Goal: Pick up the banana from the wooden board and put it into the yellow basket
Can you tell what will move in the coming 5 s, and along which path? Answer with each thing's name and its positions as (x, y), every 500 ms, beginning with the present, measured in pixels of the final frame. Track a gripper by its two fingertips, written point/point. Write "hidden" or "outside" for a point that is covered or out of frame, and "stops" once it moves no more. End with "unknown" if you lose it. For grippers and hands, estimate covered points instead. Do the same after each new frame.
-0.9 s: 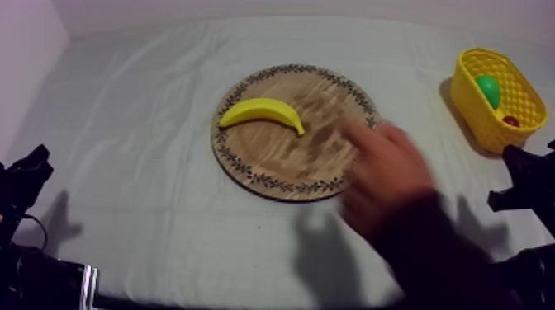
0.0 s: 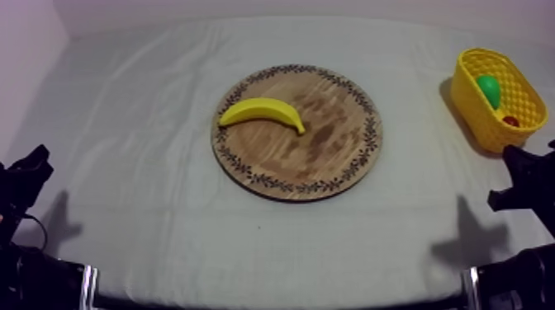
right gripper: (506, 150)/(490, 201) (506, 150)/(490, 201) (504, 152)/(488, 203) (463, 114)/(467, 169) (421, 76)/(446, 136) (366, 65)/(393, 121) (302, 73)/(319, 117) (264, 80)/(274, 115) (265, 86)/(273, 117) (266, 92)/(273, 119) (267, 95)/(272, 120)

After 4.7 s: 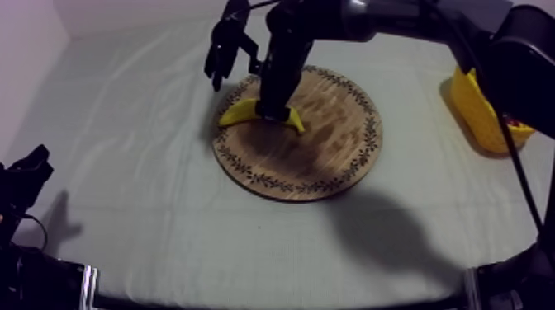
yellow banana: (261, 113) (264, 108) (268, 103) (320, 95) (404, 84) (489, 74) (516, 80) (505, 99) (498, 110) stops
right gripper: (266, 94)/(272, 120) (267, 96)/(272, 121) (268, 98)/(272, 122) (319, 94)/(323, 116) (403, 85)/(409, 105) (488, 77)/(495, 94) (516, 75)/(523, 91) (507, 77)/(512, 92) (507, 72)/(506, 87) (507, 100)/(499, 125) (506, 138)/(493, 176)

